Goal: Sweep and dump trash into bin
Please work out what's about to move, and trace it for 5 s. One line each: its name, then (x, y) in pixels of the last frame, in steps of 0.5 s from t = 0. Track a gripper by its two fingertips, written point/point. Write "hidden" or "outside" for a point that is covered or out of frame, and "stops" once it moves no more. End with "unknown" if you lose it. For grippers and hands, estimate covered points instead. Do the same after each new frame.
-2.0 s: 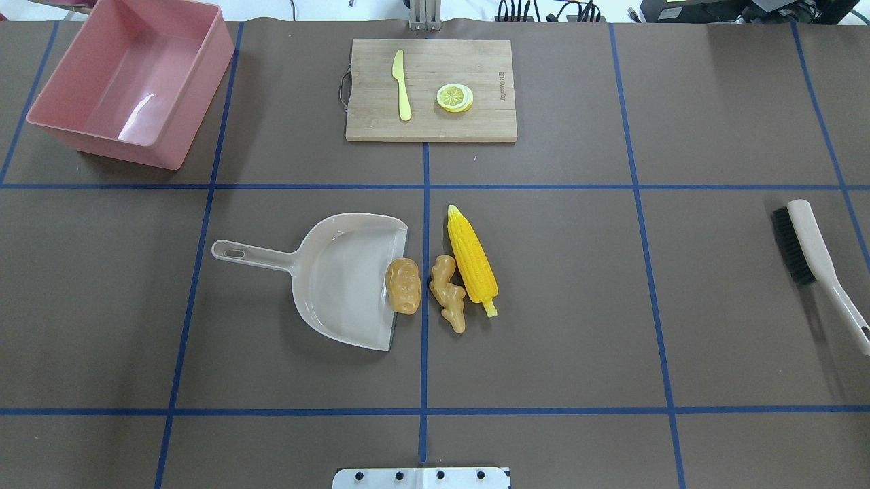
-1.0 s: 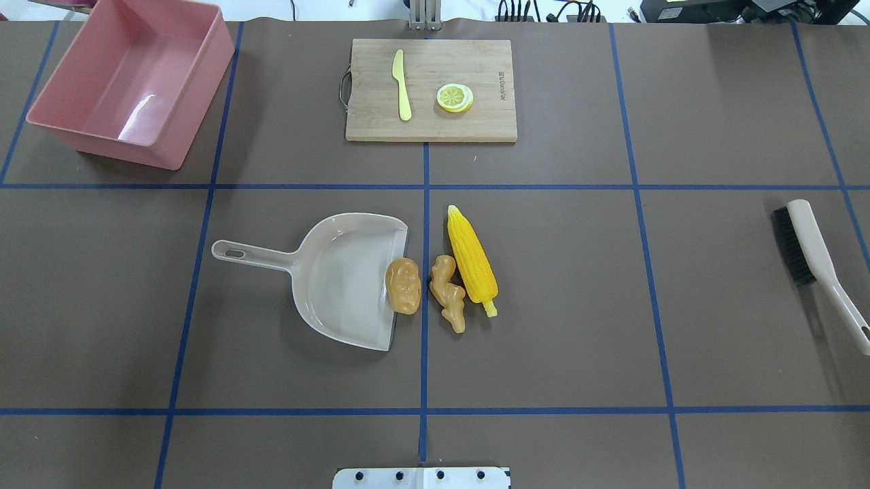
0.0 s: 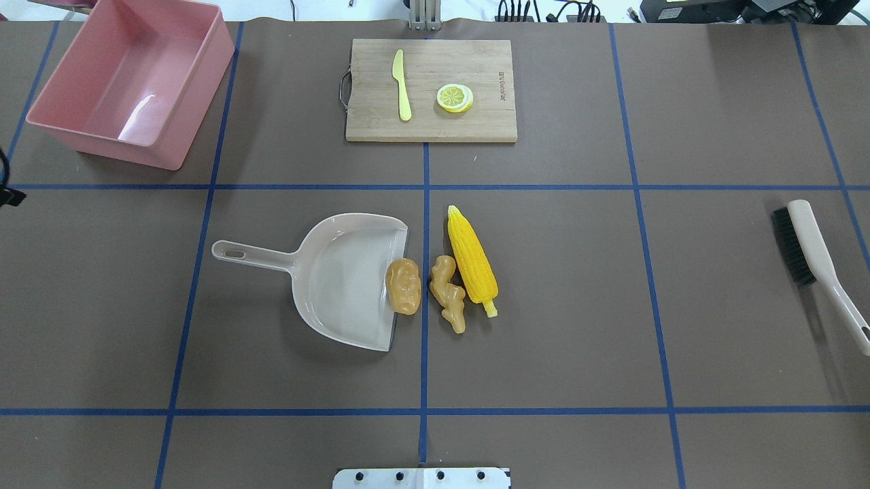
white brush with black bristles: (820, 268) (820, 268) (820, 268) (820, 268) (820, 268) (820, 268) (820, 268) (815, 253) (772, 210) (716, 160) (635, 165)
robot's left gripper: outside/(27, 198) (103, 172)/(123, 222) (132, 176)/(140, 232) (182, 217)/(183, 271) (212, 217)/(211, 269) (231, 211)/(228, 263) (248, 224)/(244, 276) (254, 229)/(250, 279) (261, 232)/(257, 281) (266, 239)/(260, 287) (257, 240)/(247, 288)
robot's right gripper: outside outside (868, 232)/outside (819, 274)/(867, 278) (818, 311)/(867, 309) (817, 322)/(865, 319) (822, 323)/(845, 321) (816, 312)/(830, 311) (792, 267)/(806, 267) (726, 212)/(740, 209) (643, 221)/(658, 216)

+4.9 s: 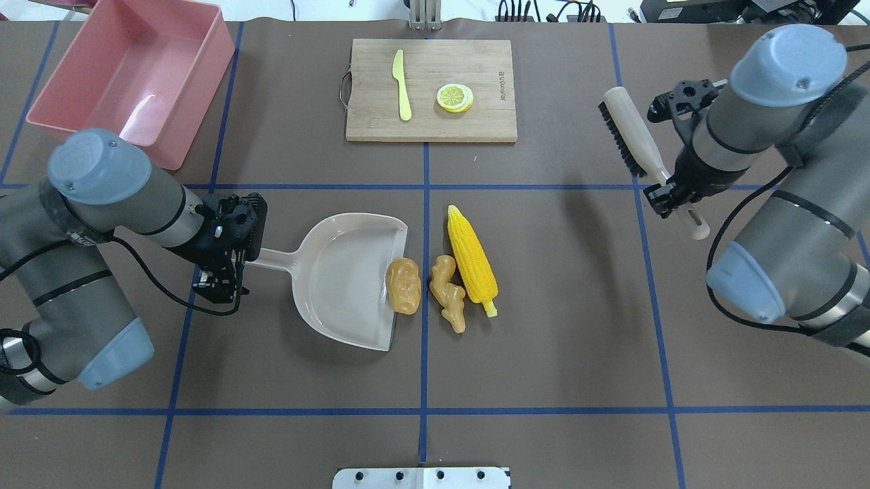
white dustpan: (326, 278) (326, 278) (326, 278) (326, 278) (326, 278) (326, 278) (326, 278) (323, 278) (313, 278) (296, 278) (292, 278)
white brush with black bristles: (648, 155) (596, 201) (556, 267) (532, 288) (506, 302) (479, 303) (452, 302) (426, 304) (400, 306) (379, 307) (380, 304)
brown potato: (404, 287) (404, 287) (404, 287) (404, 287) (401, 287) (393, 289) (359, 297) (332, 302) (312, 301) (295, 298) (291, 297)
tan ginger root: (447, 293) (447, 293) (447, 293) (447, 293) (441, 294) (423, 295) (398, 298) (370, 300) (343, 299) (324, 299) (322, 299)
yellow corn cob: (472, 259) (472, 259) (472, 259) (472, 259) (466, 261) (452, 263) (425, 263) (399, 264) (372, 262) (352, 262) (350, 262)
robot's left gripper: (258, 241)/(249, 289) (252, 237)/(242, 286) (251, 233)/(242, 282) (252, 232)/(245, 281) (251, 232)/(244, 280) (250, 231)/(243, 280) (240, 236)/(233, 285) (239, 236)/(233, 285) (239, 237)/(232, 286) (240, 239)/(234, 288) (239, 248)/(237, 286)
robot's right gripper: (660, 215)/(675, 210) (598, 259)/(614, 255) (557, 325)/(573, 323) (535, 364)/(551, 362) (503, 350)/(518, 349) (472, 356)/(487, 355) (442, 355)/(457, 355) (416, 360)/(431, 360) (384, 360)/(399, 361) (356, 360)/(371, 362) (358, 358)/(373, 359)

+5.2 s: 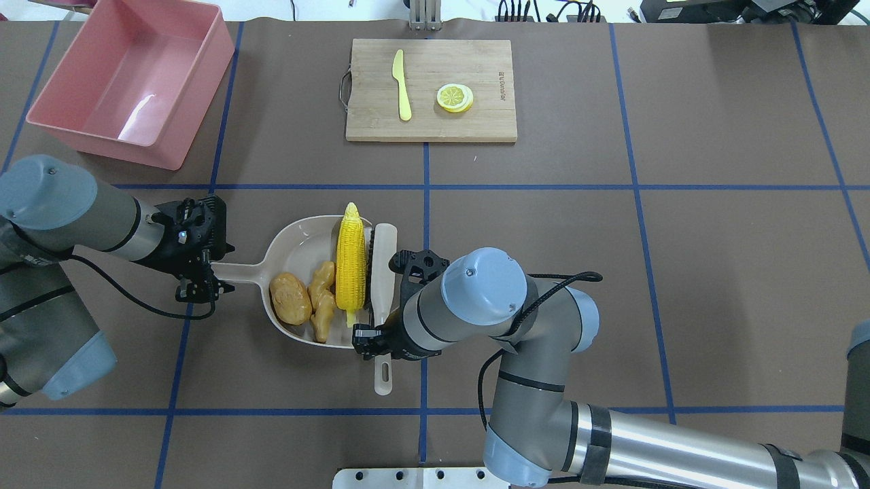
white dustpan: (292, 278) (295, 261) (296, 259) (300, 258) (299, 256) (296, 253) (294, 248) (295, 242) stops
white brush with black bristles: (382, 303) (394, 300) (408, 301) (450, 282) (479, 244) (488, 219) (478, 207) (445, 199) (410, 233) (381, 259) (362, 271)
brown potato: (291, 297) (304, 263) (309, 259) (312, 259) (310, 257) (308, 253) (306, 249) (307, 243) (306, 243) (304, 247) (298, 260)
tan ginger root: (322, 299) (333, 243) (336, 236) (340, 235) (336, 233) (333, 230) (332, 226) (332, 220) (332, 220) (325, 220) (307, 221)
yellow corn cob: (351, 262) (390, 192) (405, 186) (403, 185) (402, 185) (402, 185) (402, 185) (400, 185) (377, 202) (354, 216) (334, 225)
robot's left gripper: (237, 255)/(236, 283) (237, 270)/(237, 272) (238, 271)/(238, 273) (241, 269)/(241, 271) (239, 268)/(239, 269) (238, 265)/(238, 267) (236, 262)/(236, 263) stops
robot's right gripper: (362, 356)/(377, 357) (376, 353)/(391, 354) (389, 353)/(404, 355) (432, 339)/(448, 341) (488, 295)/(504, 294) (499, 271)/(513, 265) (488, 250)/(501, 245) (458, 240)/(471, 235) (424, 278)/(437, 272) (399, 307)/(412, 302) (375, 324)/(389, 319)

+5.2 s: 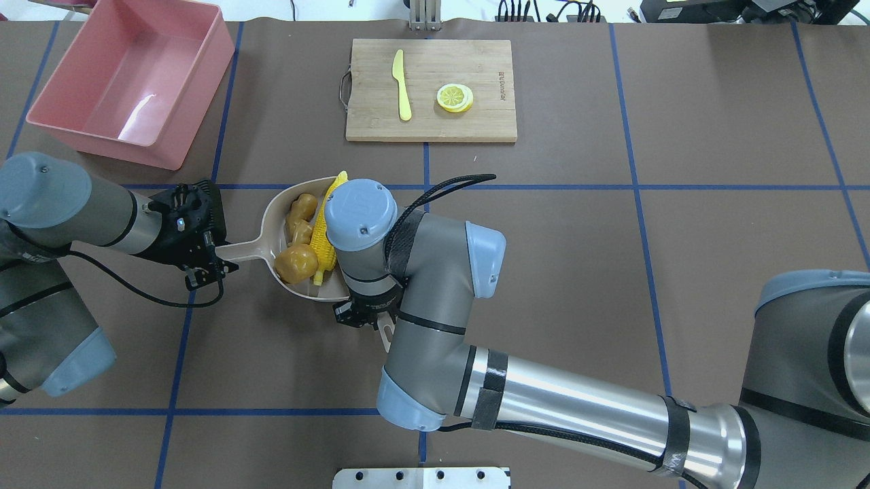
white dustpan: (294, 240) (295, 240) (302, 236) (309, 234) (284, 207) (256, 178) (195, 147) (89, 112) (5, 81) (14, 64) (24, 50)
white brush with black bristles: (356, 274) (363, 279) (390, 285) (414, 289) (463, 273) (514, 255) (584, 229) (681, 193) (769, 165) (807, 168) (809, 178)
brown potato: (296, 264) (299, 265) (313, 270) (322, 270) (295, 246) (266, 219) (249, 204) hidden hidden hidden (67, 66)
tan ginger root: (302, 221) (304, 221) (315, 220) (326, 217) (298, 192) (268, 165) (250, 149) hidden hidden hidden (49, 38)
yellow corn cob: (328, 228) (330, 227) (345, 223) (358, 222) (330, 193) (298, 163) (280, 145) hidden hidden (22, 51) (95, 35)
robot's left gripper: (238, 257)/(238, 258) (239, 258)/(240, 259) (249, 256)/(249, 257) (254, 253)/(254, 254) (261, 247)/(261, 249) (243, 229)/(243, 230) (86, 173)/(87, 174) outside outside outside outside
robot's right gripper: (372, 326)/(386, 321) (376, 333)/(390, 328) (400, 340)/(415, 334) (425, 346)/(439, 341) (456, 358)/(471, 352) (514, 341)/(530, 335) (599, 312)/(617, 305) (711, 268)/(729, 262) (782, 233)/(798, 229) (809, 230)/(824, 228) (809, 239)/(823, 238)

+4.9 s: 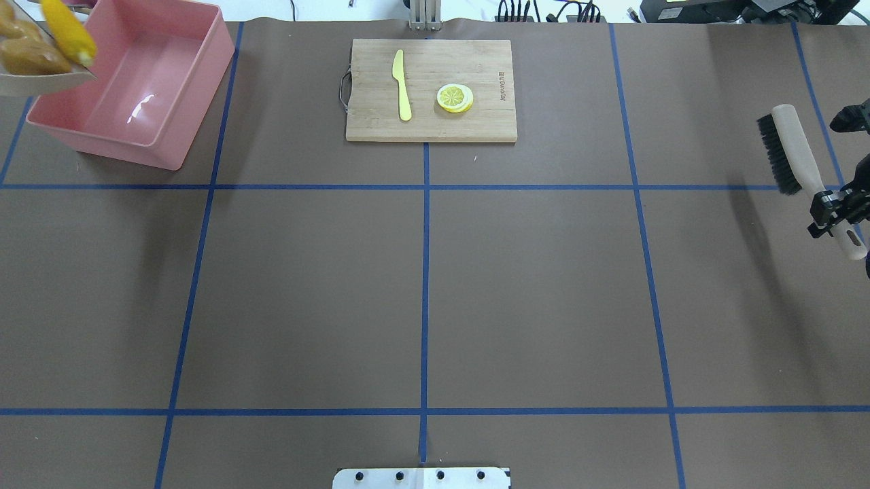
white dustpan: (24, 49) (24, 49) (23, 34) (112, 62) (255, 158) (321, 241) (330, 273) stops
white brush with black bristles: (809, 174) (807, 192) (790, 212) (769, 237) (754, 253) (747, 256) stops
brown potato: (33, 57) (156, 87) (175, 72) hidden (174, 72) stops
tan ginger root: (16, 24) (129, 72) (130, 72) hidden (133, 72) stops
yellow corn cob: (67, 29) (167, 48) (173, 38) hidden (173, 38) stops
robot's left gripper: outside outside outside outside (201, 160)/(201, 161) (265, 239)/(265, 241) (271, 245)/(268, 259) (253, 194)/(244, 249) (113, 162)/(124, 214) outside outside
robot's right gripper: (808, 235)/(822, 233) (807, 251)/(820, 250) (788, 272)/(801, 272) (768, 297)/(781, 297) (753, 312)/(767, 313) (744, 313)/(778, 314) (739, 302)/(786, 302) (787, 197)/(841, 197) outside outside outside

